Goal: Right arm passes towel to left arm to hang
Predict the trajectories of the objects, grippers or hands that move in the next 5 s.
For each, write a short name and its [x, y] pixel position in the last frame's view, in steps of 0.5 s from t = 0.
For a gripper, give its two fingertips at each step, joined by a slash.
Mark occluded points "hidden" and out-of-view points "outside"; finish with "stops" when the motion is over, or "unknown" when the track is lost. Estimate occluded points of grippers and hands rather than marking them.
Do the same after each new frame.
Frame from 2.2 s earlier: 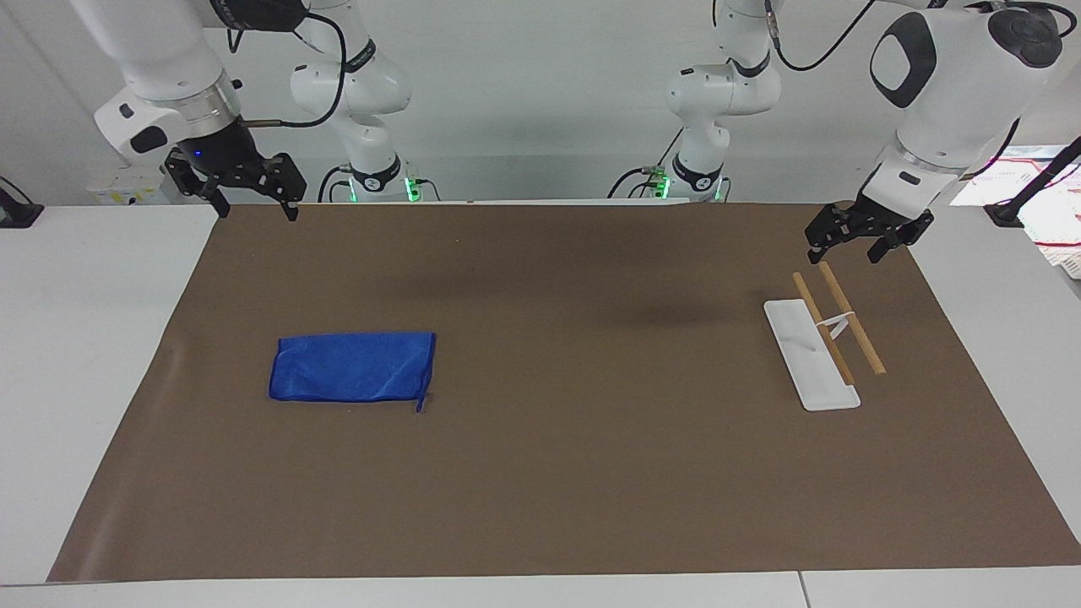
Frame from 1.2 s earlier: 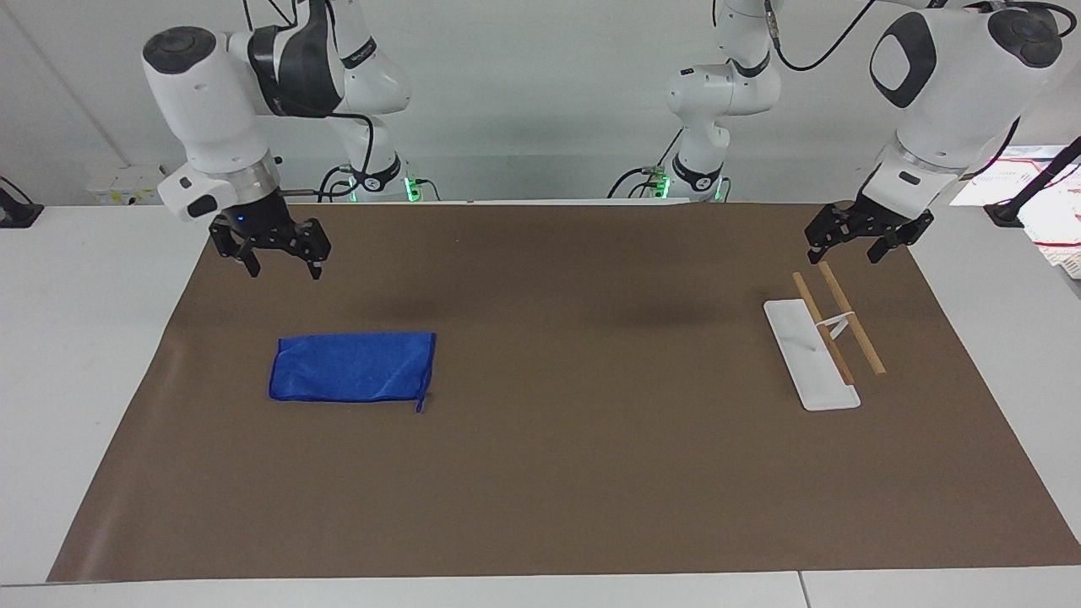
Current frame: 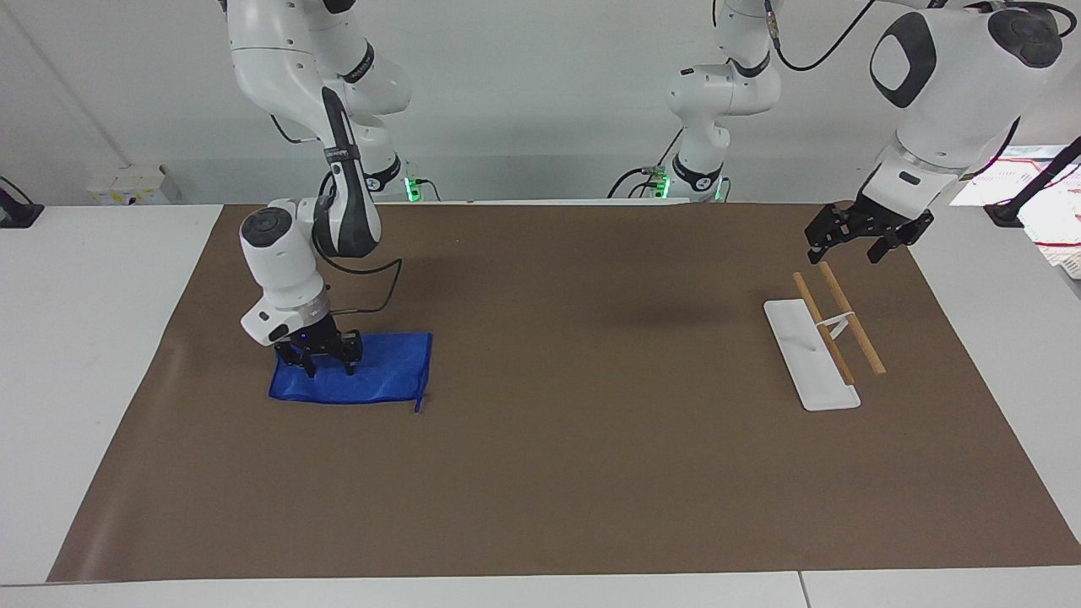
blue towel: [351, 368] [356, 367] [405, 340] [467, 313] [594, 307] [663, 277] [681, 272] [682, 273] [680, 274] [680, 277] [684, 283]
robot's left gripper: [816, 259]/[871, 258] [816, 259]/[871, 258] [816, 259]/[871, 258] [816, 259]/[871, 258] [816, 259]/[871, 258] [808, 261]/[862, 257] [761, 266]/[791, 246] [734, 289]/[729, 250] [720, 300]/[693, 260] [704, 301]/[694, 288] [711, 298]/[711, 297]
robot's right gripper: [311, 375]/[350, 373] [331, 373]/[334, 373] [351, 337]/[354, 337] [451, 310]/[454, 311] [578, 304]/[580, 305] [644, 273]/[645, 274] [674, 269]/[675, 270] stops

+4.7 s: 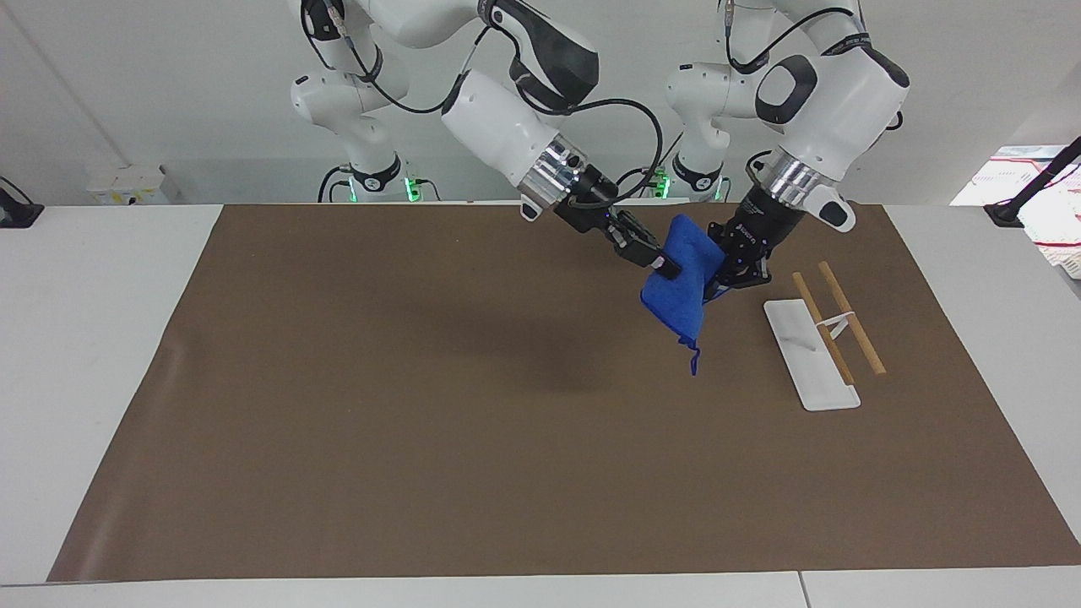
blue towel: [682, 279] [689, 289] [767, 331] [827, 341] [851, 338] [856, 336] [848, 342] [836, 350] stops
robot's left gripper: [705, 297]/[704, 296] [720, 300]/[720, 299] [809, 317]/[808, 316] [875, 326]/[874, 325] [915, 325]/[914, 324] [930, 324]/[929, 323] [921, 319]/[913, 314] [950, 317]/[912, 288] [912, 333]/[905, 304] [844, 315]/[879, 299] [834, 263]/[883, 255]
robot's right gripper: [674, 273]/[674, 275] [667, 279]/[669, 280] [554, 341]/[586, 345] [398, 368]/[448, 372] [335, 305]/[393, 310] [254, 266]/[315, 273] [211, 240]/[273, 246] [219, 226]/[281, 232] stops

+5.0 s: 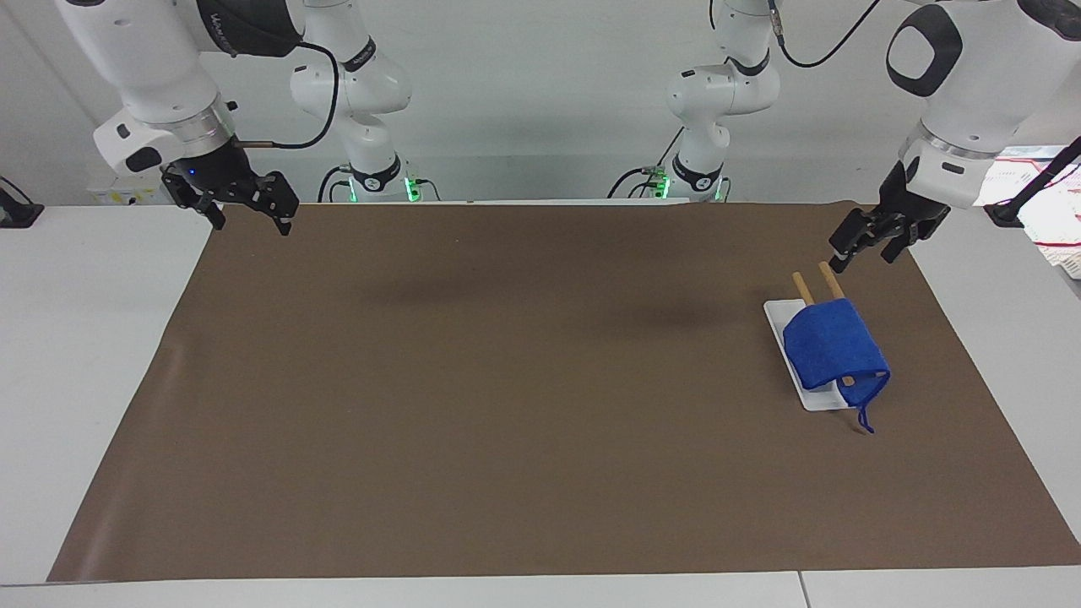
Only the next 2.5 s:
robot's left gripper: [838, 267]/[886, 258] [811, 244]/[865, 243] stops

